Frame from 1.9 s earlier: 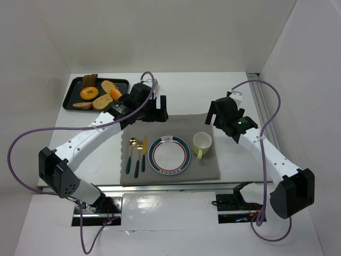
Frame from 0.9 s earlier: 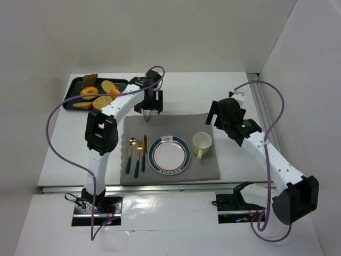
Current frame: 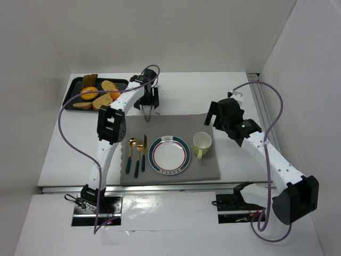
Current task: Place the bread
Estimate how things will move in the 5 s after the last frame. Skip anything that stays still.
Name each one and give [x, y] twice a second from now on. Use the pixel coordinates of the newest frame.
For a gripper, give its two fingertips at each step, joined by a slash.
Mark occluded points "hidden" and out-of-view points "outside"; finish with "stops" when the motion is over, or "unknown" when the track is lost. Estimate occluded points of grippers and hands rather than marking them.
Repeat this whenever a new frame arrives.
metal tongs: [148, 102] [144, 101] [119, 77] [98, 77] [96, 81] [99, 88] [95, 85] [91, 81] [118, 113] [147, 148] [154, 150]
bread slice: [109, 87] [109, 87] [109, 87] [109, 87] [109, 87] [109, 87] [101, 79] [93, 69] [130, 104] [169, 142] [180, 156]
robot's left gripper: [140, 109]/[154, 108] [143, 104]/[145, 104] [127, 83]/[130, 82] [90, 87]/[97, 85] [94, 90]/[102, 87] [99, 98]/[106, 94] [104, 97]/[106, 96] [92, 86]/[95, 85] [143, 136]/[145, 137] [152, 160]/[154, 161] [148, 153]/[157, 156]
robot's right gripper: [208, 119]/[226, 124] [208, 119]/[226, 124] [207, 119]/[225, 124] [204, 121]/[222, 125] [202, 123]/[220, 127] [202, 124]/[220, 127] [202, 123]/[219, 127] [201, 122]/[219, 126] [202, 120]/[220, 124] stops

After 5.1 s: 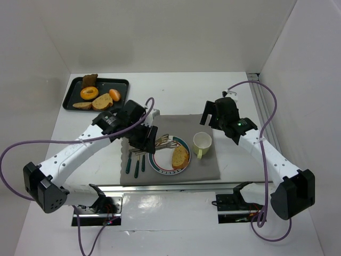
metal tongs: [153, 147] [95, 99] [84, 96] [81, 96] [83, 98] [81, 95] [103, 105] [139, 139] [148, 143] [140, 131] [115, 105]
orange bagel: [90, 93] hidden [90, 93] [90, 93] [89, 92] [88, 89] [116, 93] [159, 132] [170, 141] [167, 143] [167, 143]
robot's left gripper: [146, 148]/[154, 151] [94, 108]/[105, 104] [78, 105]/[85, 98] [78, 105]/[83, 97] [83, 106]/[87, 98] [81, 100]/[83, 96] [86, 99]/[90, 96] [138, 146]/[143, 145] [144, 150]/[150, 150] [134, 134]/[145, 135] [108, 110]/[119, 106]
robot's right gripper: [202, 119]/[220, 123] [202, 119]/[220, 123] [200, 121]/[218, 125] [198, 123]/[215, 127] [197, 125]/[214, 129] [197, 125]/[214, 129] [199, 122]/[216, 126] [202, 119]/[220, 124] [203, 120]/[221, 125] [203, 120]/[221, 125] [201, 121]/[219, 126]

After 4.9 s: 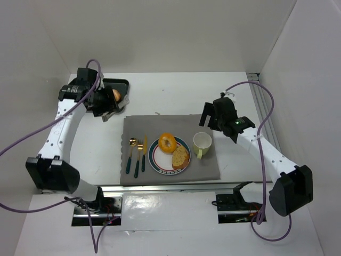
metal tongs: [115, 107] [116, 93] [119, 93] [125, 90] [128, 107] [131, 142] [136, 156] [139, 159] [139, 132] [143, 104] [145, 97]
small oval bread roll: [115, 95] [115, 95] hidden hidden [135, 109] [147, 130] [154, 149] [163, 162] stops
robot's left gripper: [109, 114]/[120, 110] [110, 98]/[121, 94] [114, 101]/[124, 98] [120, 100]/[124, 99] [119, 99]/[124, 98] [127, 144]/[132, 145] [134, 163]/[138, 164] [134, 163]/[142, 164] [134, 136]/[143, 137] [138, 97]/[146, 96] [137, 101]/[149, 100]

